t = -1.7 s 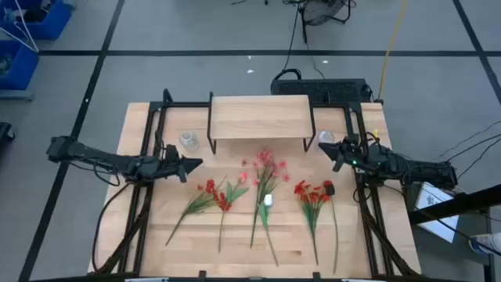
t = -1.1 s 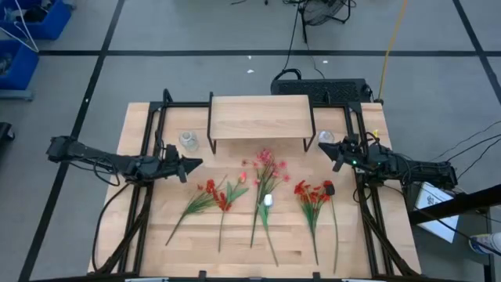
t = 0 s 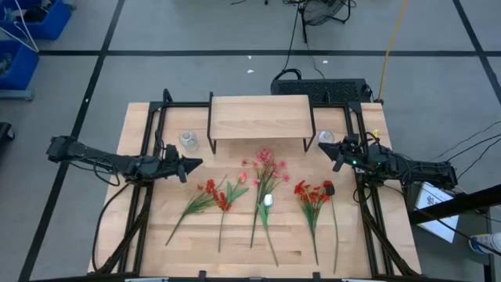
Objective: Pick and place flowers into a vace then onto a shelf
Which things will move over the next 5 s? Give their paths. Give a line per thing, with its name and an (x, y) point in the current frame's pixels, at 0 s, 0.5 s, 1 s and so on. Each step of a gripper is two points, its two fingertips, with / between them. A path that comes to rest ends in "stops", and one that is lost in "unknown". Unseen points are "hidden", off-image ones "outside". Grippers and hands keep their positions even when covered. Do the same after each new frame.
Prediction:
robot's left gripper: (203, 161)/(203, 162) (203, 161)/(203, 162) (201, 154)/(201, 154) (199, 149)/(199, 149) (195, 137)/(194, 137) (216, 195)/(217, 196) (197, 222)/(199, 224) (185, 225)/(197, 233) (179, 220)/(190, 226) (179, 212)/(188, 218) (179, 214)/(187, 219)
robot's right gripper: (319, 143)/(319, 143) (319, 143)/(319, 143) (319, 143)/(319, 143) (329, 129)/(329, 129) (327, 132)/(327, 132) (321, 145)/(321, 145) (319, 150)/(318, 149) (315, 153)/(314, 152) stops

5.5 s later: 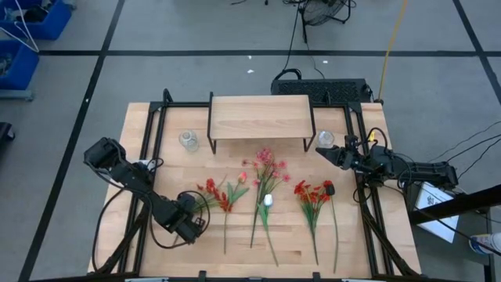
red flower bunch: (204, 202) (205, 189) (207, 171) (193, 138) (180, 110) (171, 97) (171, 101) (170, 102) (169, 102) (172, 103) (175, 105)
pink tulip: (232, 201) (240, 203) (253, 204) stops
robot's left gripper: (187, 217)/(188, 217) (196, 209)/(197, 209) (201, 190)/(201, 190) (187, 153)/(188, 153) (177, 124)/(178, 124) (170, 112)/(171, 112) (171, 117)/(172, 117) (172, 119)/(173, 119) (170, 115)/(172, 115) (168, 115)/(170, 114) (176, 122)/(178, 121)

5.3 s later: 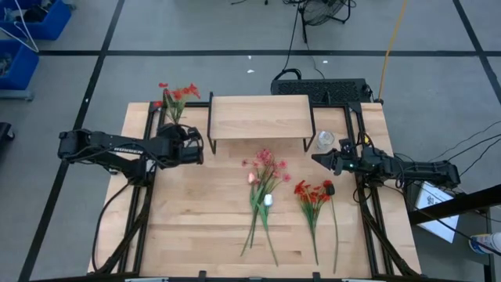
red flower bunch: (177, 106) (188, 111) (200, 115) (207, 118) stops
pink tulip: (253, 204) (253, 204) (253, 204) (253, 204) (253, 204) (253, 204) (253, 204) (252, 204) (249, 201) (246, 198) (240, 195)
robot's left gripper: (178, 125)/(181, 125) (187, 128)/(192, 128) (185, 138)/(198, 137) (192, 148)/(203, 147) (225, 168)/(232, 167) (247, 189)/(255, 190) (244, 181)/(255, 181) (247, 179)/(257, 180) (249, 184)/(259, 185) (250, 182)/(255, 184) (252, 187)/(254, 188)

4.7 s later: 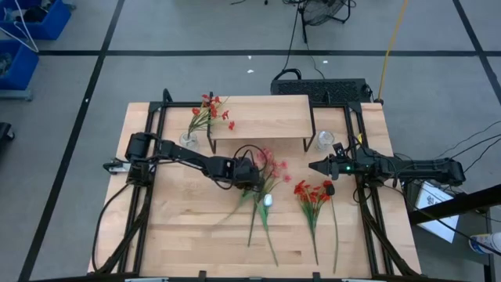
pink tulip: (245, 197) (236, 193) (228, 188) (225, 190) (227, 191) (229, 194) (231, 198) stops
pink blossom sprig: (263, 183) (262, 171) (260, 167) (256, 177) (256, 177) (254, 179) (253, 184) (252, 188) stops
robot's left gripper: (252, 184)/(253, 184) (251, 181)/(252, 182) (239, 167)/(240, 168) (238, 171)/(239, 171) (238, 171)/(240, 172) (239, 182)/(241, 183) (232, 191)/(235, 193) (238, 198)/(238, 199) (228, 211)/(236, 219) (228, 199)/(234, 208) (233, 202)/(237, 209)

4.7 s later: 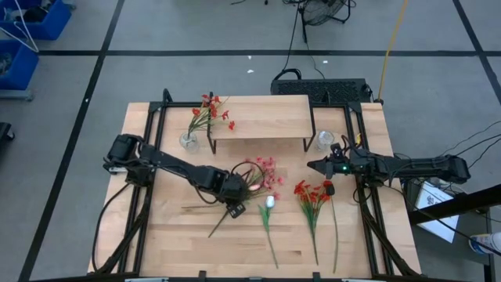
pink tulip: (232, 200) (232, 201) (230, 201) (222, 184) (196, 139) (179, 114) (171, 102) (170, 101) (170, 98) (173, 97) (179, 100)
robot's left gripper: (232, 197)/(237, 204) (233, 201)/(238, 207) (235, 201)/(235, 201) (232, 185)/(233, 185) (201, 135)/(201, 135) (174, 102)/(175, 102) (177, 105)/(177, 105) (174, 101)/(175, 101) (173, 99)/(173, 99) (177, 97)/(177, 97) (184, 100)/(184, 100)

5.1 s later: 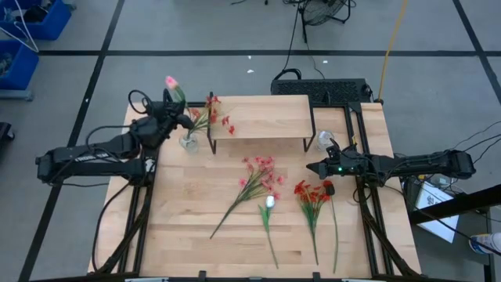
pink tulip: (181, 100) (181, 100) (183, 108) (184, 116) (186, 122) (186, 125) (188, 125) (191, 126) (194, 128) stops
robot's left gripper: (185, 100)/(185, 100) (185, 101)/(185, 101) (188, 111)/(188, 111) (190, 121)/(191, 121) (185, 121)/(192, 121) (191, 116)/(199, 117) (193, 113)/(201, 114) (189, 122)/(198, 122) (188, 127)/(201, 129) (201, 147)/(208, 152) (208, 148)/(208, 155)

